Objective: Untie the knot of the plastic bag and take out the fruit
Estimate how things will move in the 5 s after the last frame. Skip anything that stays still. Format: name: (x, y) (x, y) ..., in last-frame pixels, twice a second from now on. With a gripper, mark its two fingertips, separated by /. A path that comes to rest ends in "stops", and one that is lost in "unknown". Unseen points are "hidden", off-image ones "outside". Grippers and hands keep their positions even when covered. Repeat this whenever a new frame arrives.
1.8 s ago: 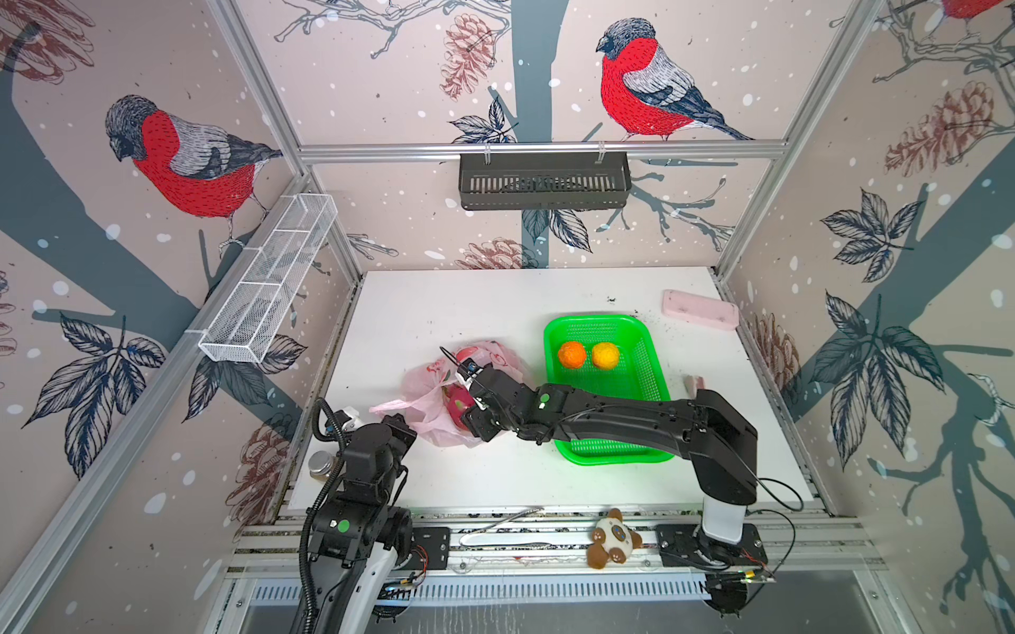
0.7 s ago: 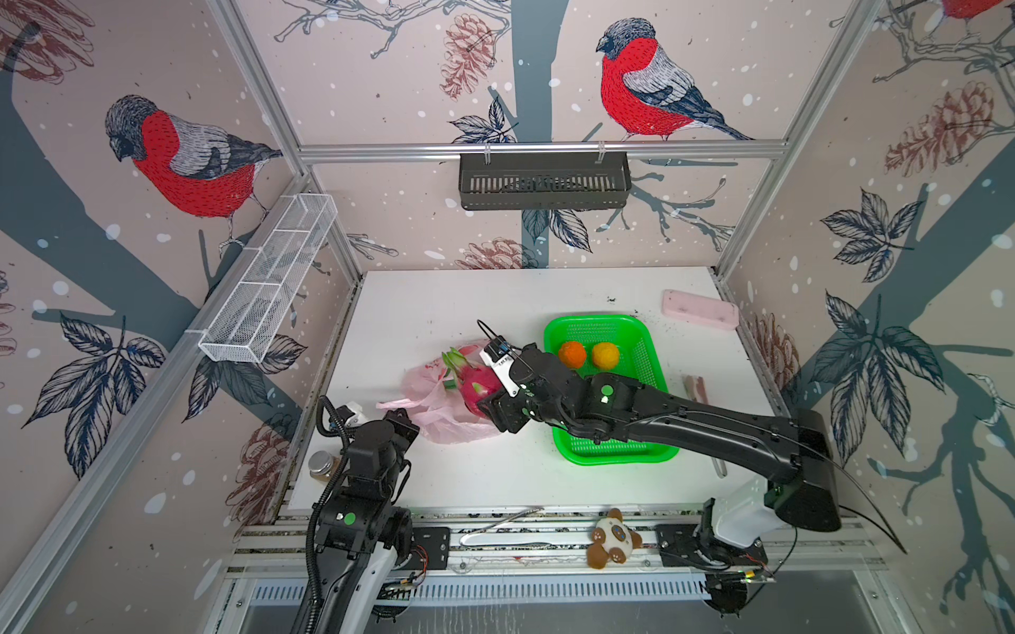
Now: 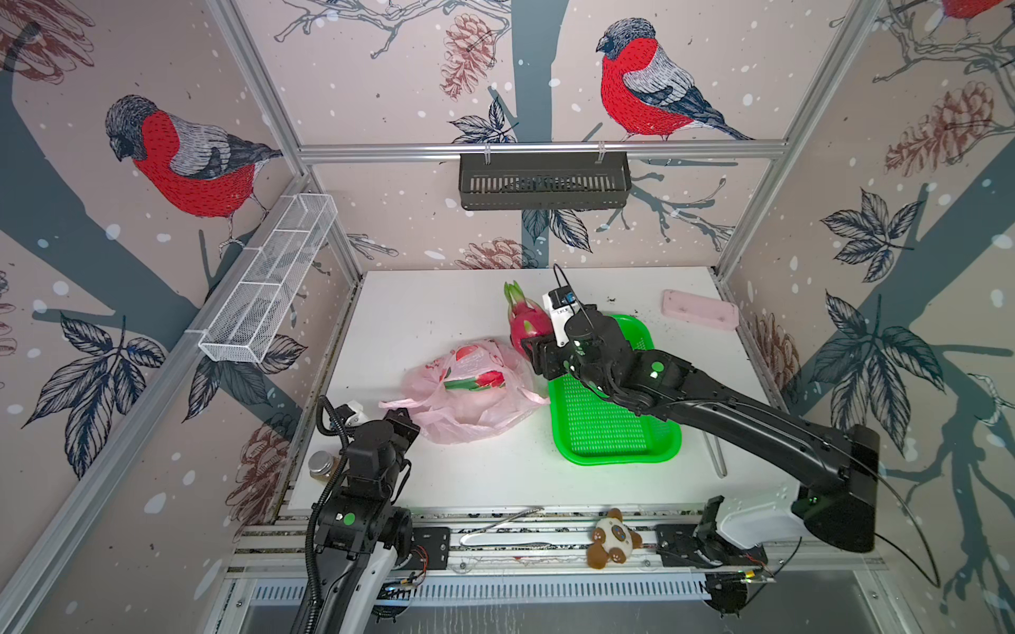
magenta dragon fruit: (528, 323) (571, 337) (582, 379) (580, 392) (578, 397) (577, 401) stops
right gripper: (523, 342)/(549, 325) (562, 353)/(587, 342) (572, 393)/(596, 380) (570, 405)/(594, 394) (568, 409)/(593, 398) (566, 412)/(592, 401) (563, 409)/(594, 398) (546, 401)/(578, 390) (494, 397)/(522, 383) (450, 397)/(473, 381) (462, 428)/(474, 410)

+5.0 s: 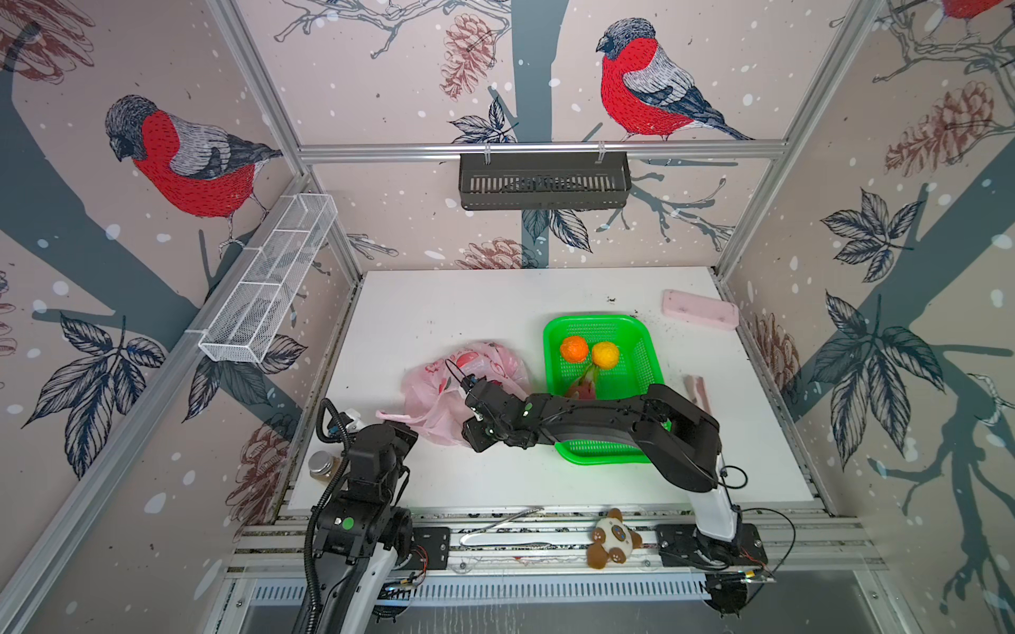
left gripper: (400, 420)/(404, 423) (394, 417)/(398, 420) (401, 414)/(406, 417) (410, 414)/(414, 417) (416, 415)/(421, 419) stops
right gripper: (462, 428)/(474, 411) (482, 406)/(489, 396) (479, 385)/(484, 376) (477, 376)/(482, 367) (470, 380)/(475, 371) (463, 380)/(469, 371) (462, 380)/(468, 370) (462, 377)/(468, 368) (462, 379)/(470, 368) (462, 383)/(471, 369) (465, 392)/(474, 375)

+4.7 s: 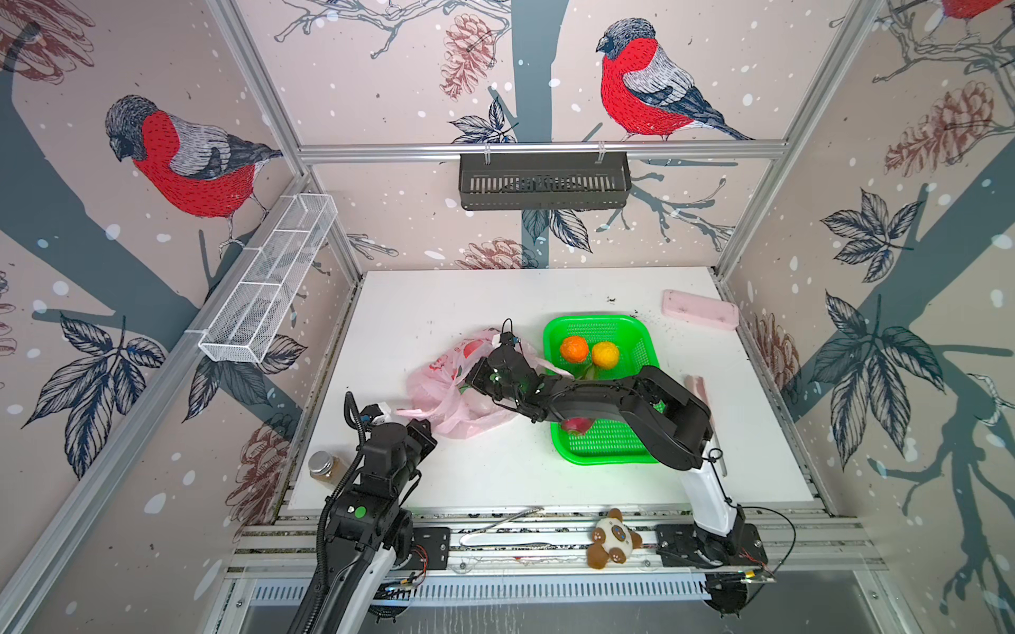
pink plastic bag: (466, 385) (470, 395) (473, 405) (477, 407) (476, 405) (473, 402) stops
red fruit with long green leaves: (485, 377) (487, 389) (490, 402) (494, 402) (492, 404) (488, 409) (489, 407) (491, 406) (492, 405) stops
right gripper: (462, 385)/(471, 369) (469, 398)/(477, 380) (476, 411)/(483, 391) (484, 410)/(490, 389) (481, 412)/(488, 392) (476, 417)/(483, 396) (473, 413)/(481, 394) (476, 409)/(491, 396) (477, 403)/(499, 396) (475, 398)/(499, 392) (473, 395)/(498, 390)

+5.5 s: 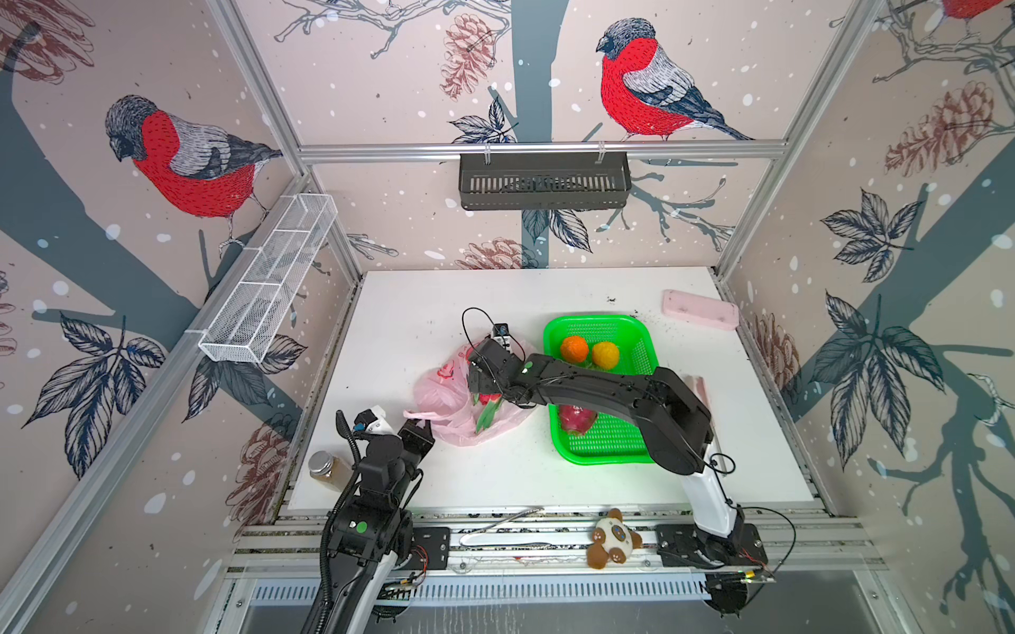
pink plastic bag: (471, 395) (471, 395) (473, 391) (474, 389) (471, 393) (470, 395) (472, 389) (475, 382) (477, 377) stops
red fruit with long green leaves: (490, 398) (490, 398) (491, 395) (491, 393) (489, 396) (488, 396) (495, 380) (498, 369) (490, 375) (481, 384) (482, 395)
right gripper: (471, 395)/(496, 390) (469, 391)/(495, 388) (473, 390)/(496, 387) (476, 388)/(498, 385) (472, 391)/(495, 390) (470, 391)/(494, 390) (478, 377)/(501, 371) (482, 367)/(504, 358) (472, 372)/(496, 362) (465, 382)/(489, 372) (465, 395)/(492, 386)

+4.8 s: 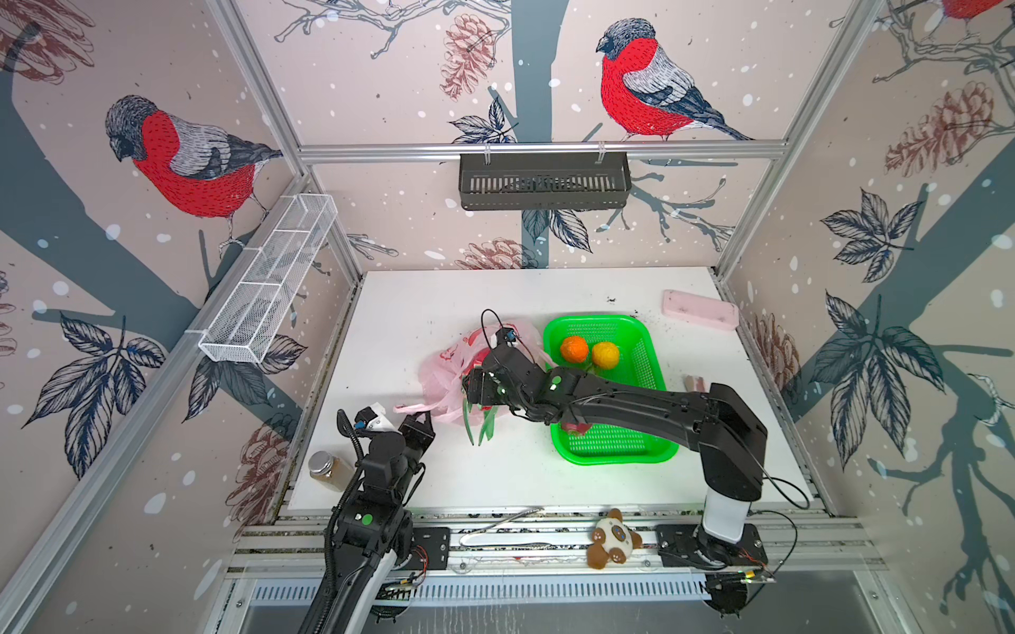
red fruit with long green leaves: (481, 390) (484, 401) (508, 356) (533, 311) (588, 309) (615, 354) (624, 381) (626, 391) stops
right gripper: (465, 388)/(490, 380) (466, 403)/(493, 391) (490, 360)/(518, 349) (514, 317)/(544, 307) (569, 315)/(601, 306) (598, 355)/(629, 347) (606, 379)/(637, 373) (607, 389)/(638, 382) stops

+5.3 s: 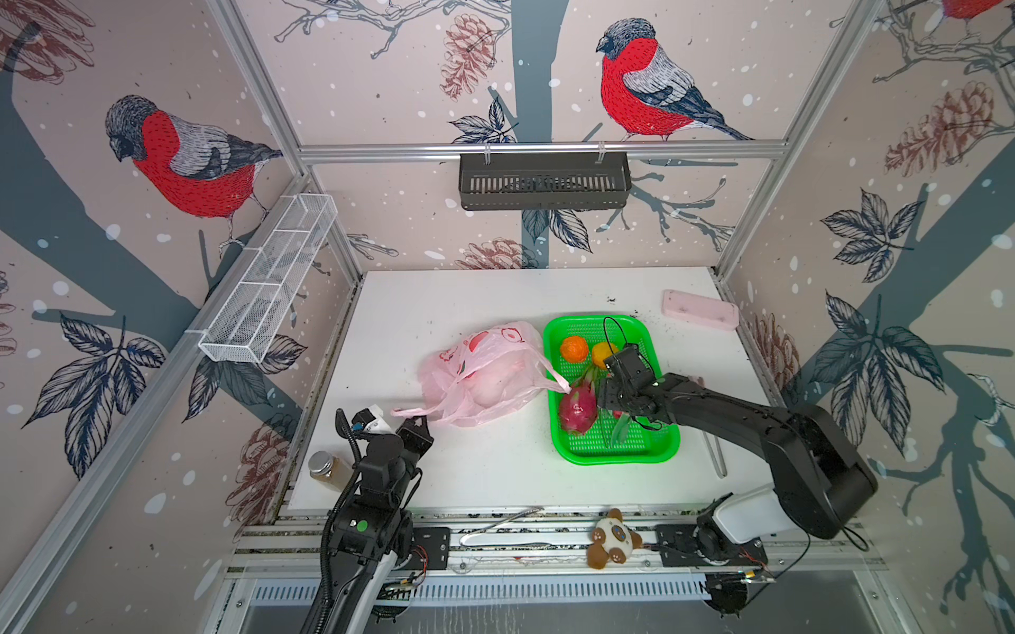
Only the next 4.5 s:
right gripper: (607, 396)/(639, 388) (603, 395)/(642, 387) (602, 388)/(640, 380) (590, 373)/(627, 366) (526, 351)/(556, 346) (475, 379)/(497, 367) (464, 387)/(481, 373) (457, 383)/(471, 368) (451, 378)/(462, 360) (450, 377)/(460, 360)

